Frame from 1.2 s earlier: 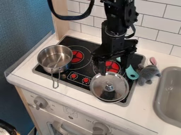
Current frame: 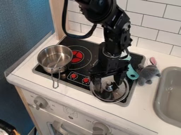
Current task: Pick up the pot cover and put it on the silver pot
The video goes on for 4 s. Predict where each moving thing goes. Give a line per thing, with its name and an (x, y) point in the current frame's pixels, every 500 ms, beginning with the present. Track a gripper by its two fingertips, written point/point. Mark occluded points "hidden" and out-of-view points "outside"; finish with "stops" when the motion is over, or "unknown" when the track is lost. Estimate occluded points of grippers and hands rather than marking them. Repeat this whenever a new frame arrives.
silver pot lid: (109, 87) (109, 87) (105, 75) (95, 58) (59, 53) (55, 55) (53, 56) stops
black robot gripper: (98, 91)/(119, 85) (106, 90)/(114, 87) (102, 77)/(110, 74) (92, 61)/(100, 58) (56, 55)/(62, 52) (53, 58)/(59, 54) (52, 59)/(58, 55) (51, 60)/(61, 53) (50, 57)/(64, 46)

